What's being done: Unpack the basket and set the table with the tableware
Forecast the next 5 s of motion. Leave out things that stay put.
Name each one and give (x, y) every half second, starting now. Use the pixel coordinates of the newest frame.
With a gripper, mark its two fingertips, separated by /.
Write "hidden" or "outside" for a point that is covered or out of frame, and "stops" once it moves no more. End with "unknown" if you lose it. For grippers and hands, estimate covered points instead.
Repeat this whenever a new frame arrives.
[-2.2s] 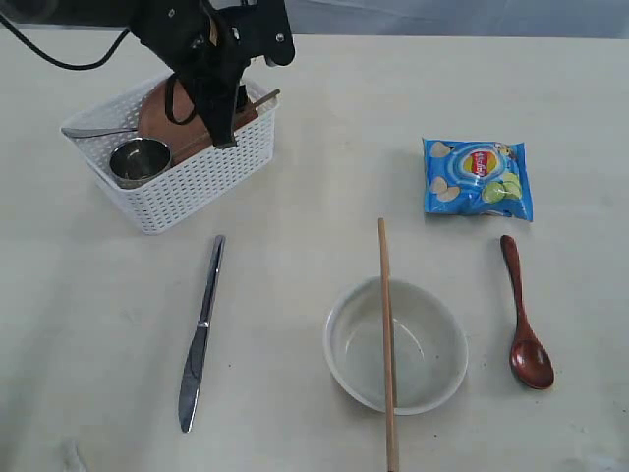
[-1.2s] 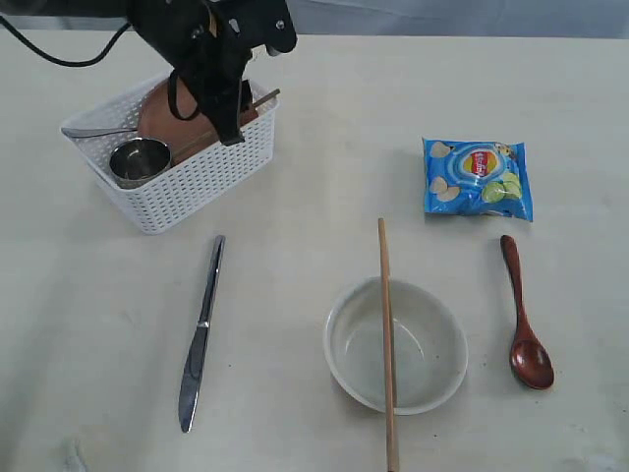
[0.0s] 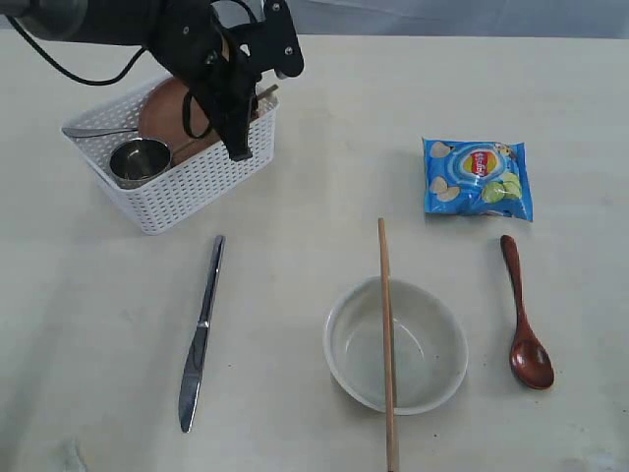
wooden chopstick: (200, 136) (190, 114) (187, 83) (187, 45) (214, 42) (360, 171) (391, 206) (421, 241) (436, 266) (449, 258) (451, 252)
metal fork: (134, 130) (134, 125) (134, 118) (134, 109) (134, 109) (134, 109) (134, 109) (134, 109) hidden hidden hidden
robot's left gripper: (245, 104)/(248, 118) (248, 106)/(249, 110) (251, 62)/(252, 67) (249, 24)/(250, 29) outside (373, 66)/(379, 64) (432, 109)/(439, 106) (437, 132)/(444, 129) (445, 156)/(451, 154) (454, 146)/(460, 143) (451, 144)/(458, 141)
robot's right gripper: outside outside outside outside outside outside (568, 310)/(576, 307) (488, 317)/(544, 294) (473, 335)/(528, 313) (429, 274)/(484, 261) (425, 285)/(448, 282)

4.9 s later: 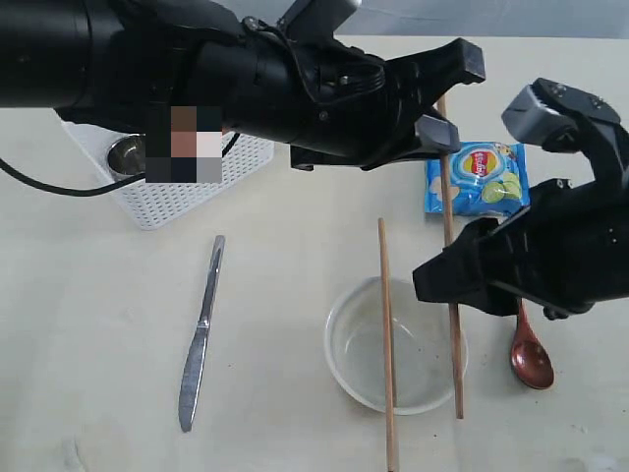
wooden chopstick: (450, 256) (449, 248) (456, 240) (494, 229) (516, 239) (486, 265) (436, 295) (423, 308) (418, 321) (417, 326) (415, 328)
robot's left gripper: (452, 145)/(458, 142) (449, 139)/(455, 137) (437, 148)/(504, 120) (419, 135)/(483, 106) (435, 134)/(438, 133) (269, 80)/(270, 80) outside outside stops
robot's right gripper: (414, 286)/(459, 281) (432, 280)/(440, 279) (437, 281)/(443, 280) (488, 254)/(495, 254) (502, 279)/(509, 278) (490, 289)/(497, 289) (419, 319)/(426, 320) (412, 330)/(419, 331) (407, 338)/(415, 340) (402, 337)/(409, 339) (404, 348)/(411, 349)

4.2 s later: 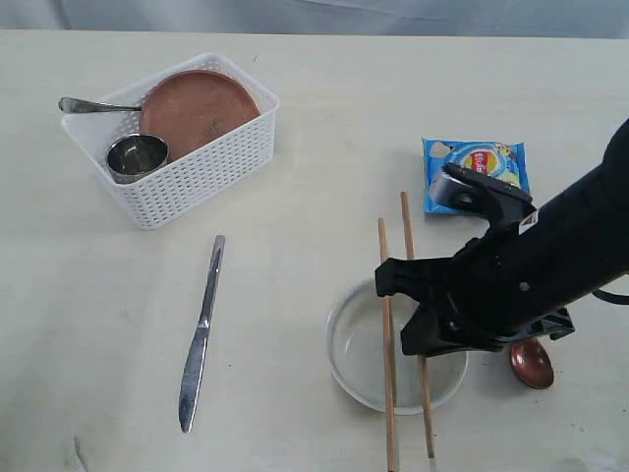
robot's right gripper: (405, 346)/(412, 347) (404, 342)/(412, 344) (403, 349)/(410, 350) (401, 351)/(408, 353) (401, 352)/(408, 353) (388, 349)/(421, 355) (387, 346)/(421, 352) (396, 326)/(431, 322) (370, 295)/(416, 282) (356, 318)/(424, 300) (369, 347)/(437, 332)

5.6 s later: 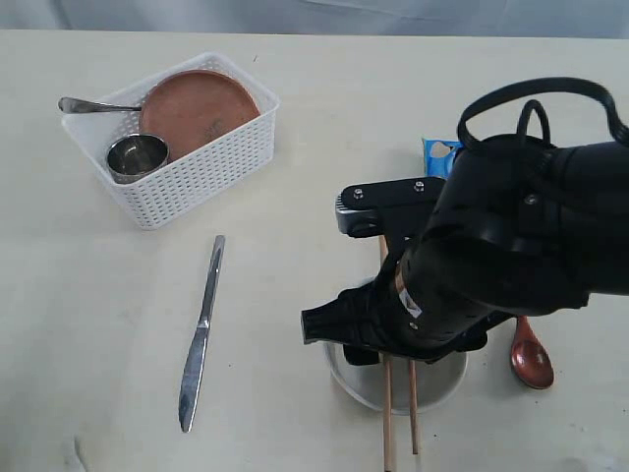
robot's right gripper: (353, 346)/(421, 336) (353, 346)/(421, 337) (361, 355)/(423, 349) (369, 353)/(413, 349) (372, 353)/(410, 350) (378, 352)/(405, 350) (379, 352)/(404, 350) (380, 351)/(399, 350) (369, 351)/(410, 348) (364, 285)/(409, 283) (439, 245)/(485, 237)

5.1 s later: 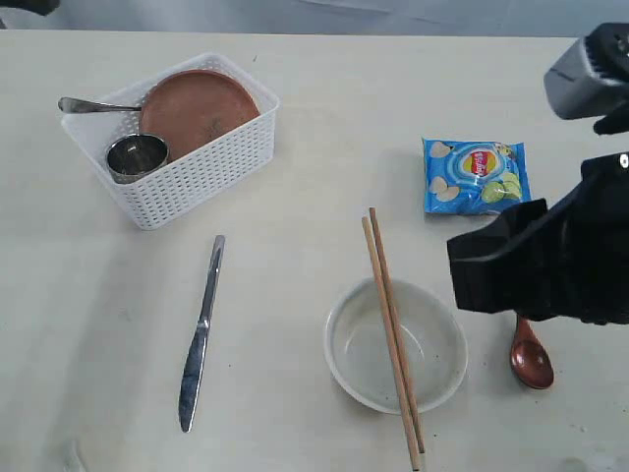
robot's left gripper: outside outside outside outside outside outside (20, 58)/(28, 73) (43, 58)/(53, 78) (71, 85)/(80, 104) (75, 95)/(84, 113) (78, 104)/(79, 106)
robot's right gripper: (449, 254)/(494, 243) (460, 267)/(504, 249) (457, 273)/(501, 255) (456, 272)/(500, 254) (456, 273)/(500, 254) (456, 273)/(500, 254) (450, 283)/(494, 265) stops

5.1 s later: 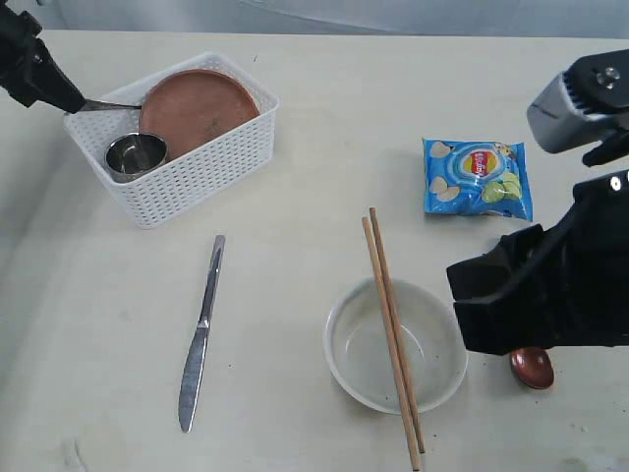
metal fork: (135, 107) (134, 109) (134, 105) (133, 99) (131, 88) (130, 79) (135, 66) (139, 51) hidden hidden (167, 3)
robot's left gripper: (79, 104)/(80, 105) (80, 108)/(80, 109) (78, 100)/(78, 101) (76, 88)/(76, 89) (73, 69)/(73, 70) (73, 53)/(74, 54) (77, 35)/(78, 36) (82, 10)/(82, 11) outside outside outside
robot's right gripper: (451, 283)/(494, 265) (451, 283)/(494, 265) (451, 283)/(494, 265) (451, 283)/(494, 265) (451, 283)/(494, 265) (451, 283)/(494, 265) (451, 283)/(494, 265) (451, 283)/(494, 265) (451, 283)/(494, 265) (498, 256)/(544, 235) (562, 213)/(611, 188)

